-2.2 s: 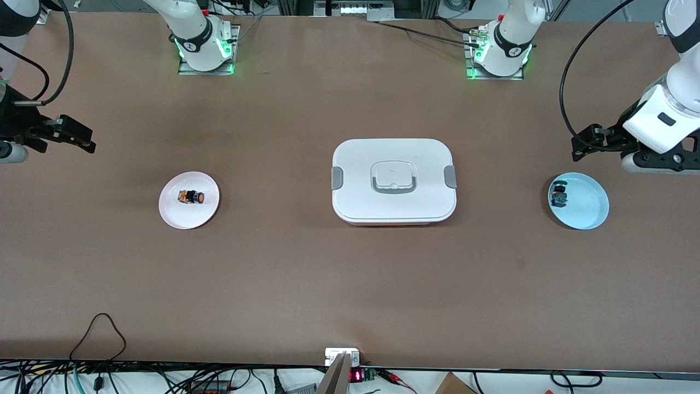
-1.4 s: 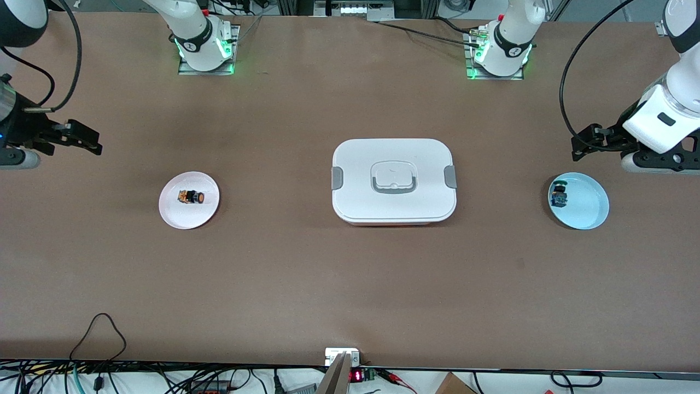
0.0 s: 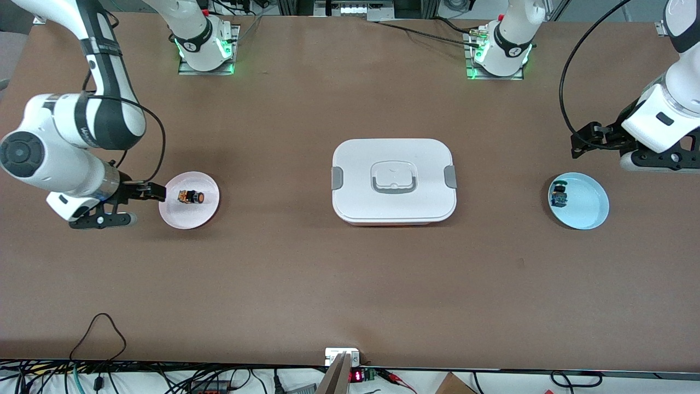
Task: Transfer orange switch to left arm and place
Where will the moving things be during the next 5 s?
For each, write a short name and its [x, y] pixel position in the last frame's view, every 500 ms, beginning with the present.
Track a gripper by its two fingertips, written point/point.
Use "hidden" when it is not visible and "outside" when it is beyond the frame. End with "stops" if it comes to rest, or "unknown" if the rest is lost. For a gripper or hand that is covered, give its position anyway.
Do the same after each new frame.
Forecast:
orange and black switch: [191, 197] [191, 197] [191, 197] [191, 197] [191, 197] [191, 197] [189, 197] [184, 201] [199, 211] [237, 203] [284, 179]
robot's left gripper: [574, 155]/[618, 156] [574, 154]/[618, 156] [574, 154]/[618, 156] [574, 154]/[618, 156] [574, 154]/[618, 156] [574, 154]/[618, 156] [574, 154]/[618, 156] [568, 142]/[612, 144] [561, 137]/[602, 139] [550, 126]/[586, 128] [531, 121]/[551, 128]
robot's right gripper: [128, 200]/[162, 198] [153, 198]/[183, 197] [167, 197]/[195, 197] [172, 197]/[200, 197] [176, 196]/[203, 196] [181, 195]/[203, 195] [183, 195]/[204, 195] [171, 206]/[195, 200] [183, 223]/[206, 207] [231, 221]/[247, 192] [285, 202]/[292, 167]

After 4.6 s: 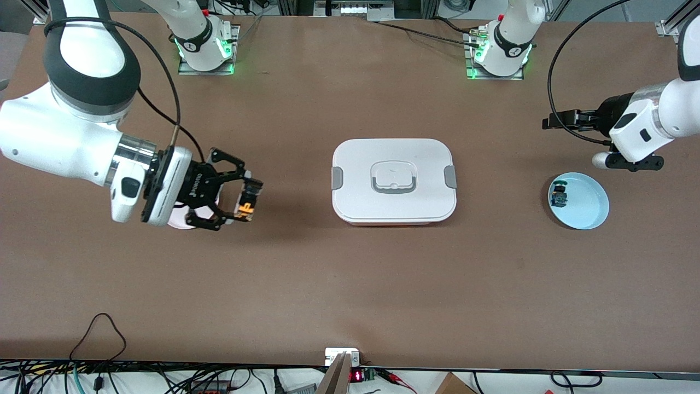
orange and black switch: [248, 199] [295, 173] [344, 144] [366, 134] [372, 138] [376, 141] [376, 141] [381, 144] [385, 147] hidden hidden
robot's left gripper: [543, 124]/[576, 127] [524, 121]/[536, 129] [476, 148]/[467, 157] [397, 151]/[395, 160] [374, 131]/[375, 144] [365, 137]/[367, 145] [365, 139]/[366, 145] [368, 141]/[369, 148] [389, 156]/[395, 164] [431, 167]/[442, 176] [501, 171]/[511, 184]
robot's right gripper: [249, 217]/[261, 185] [300, 194]/[305, 158] [354, 164]/[354, 127] [380, 152]/[379, 115] [379, 160]/[380, 123] [385, 160]/[386, 123] [385, 160]/[386, 124] [380, 166]/[381, 118] [340, 188]/[347, 139] [282, 205]/[291, 160] [264, 193]/[277, 163]

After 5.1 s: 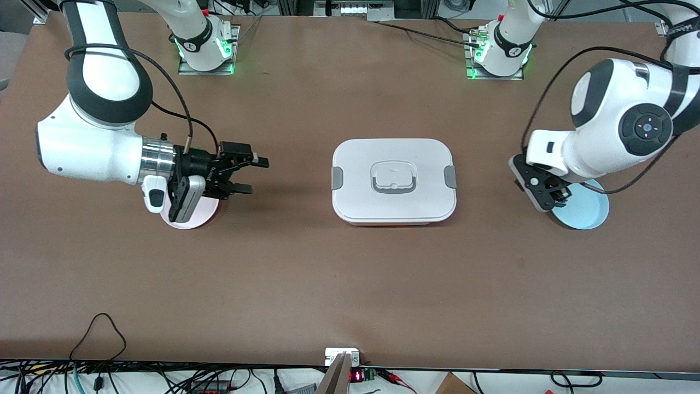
robot's left gripper: [519, 172]/[528, 186] [583, 182]/[586, 197] [602, 198]/[602, 212] [585, 197]/[585, 210] [584, 192]/[583, 213] [602, 184]/[601, 214] [612, 158]/[626, 189] [594, 148]/[627, 171] [594, 171]/[639, 170] [588, 148]/[630, 146] [588, 146]/[632, 144]
robot's right gripper: [254, 189]/[269, 164] [191, 172]/[222, 164] [117, 171]/[155, 167] [97, 175]/[136, 176] [93, 178]/[132, 180] [77, 171]/[118, 173] [73, 169]/[114, 170] [64, 170]/[106, 170] [66, 169]/[108, 169] [64, 161]/[106, 161] [64, 161]/[106, 161]

